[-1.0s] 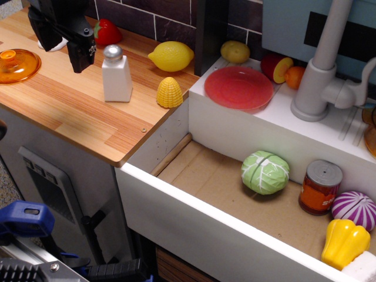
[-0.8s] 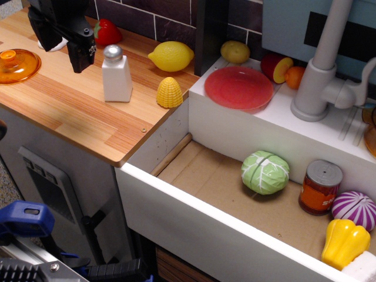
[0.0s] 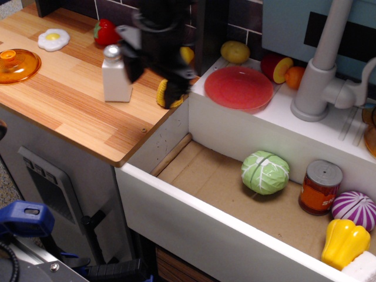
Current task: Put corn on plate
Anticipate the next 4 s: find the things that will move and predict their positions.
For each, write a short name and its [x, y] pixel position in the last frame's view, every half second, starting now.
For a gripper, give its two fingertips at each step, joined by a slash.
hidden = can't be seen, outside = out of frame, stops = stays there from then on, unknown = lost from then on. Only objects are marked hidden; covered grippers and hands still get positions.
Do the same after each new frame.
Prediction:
yellow toy corn: [169, 93] [169, 93] [169, 93] [169, 93] [166, 92] [185, 70] [217, 55] [230, 73] [229, 74]
black robot gripper: [132, 83]/[167, 108] [154, 66]/[186, 91] [152, 72]/[182, 95] [149, 81]/[176, 101] [153, 96]/[173, 110] [171, 71]/[191, 89] [204, 55]/[226, 75] [216, 73]/[240, 92] [216, 69]/[244, 93]

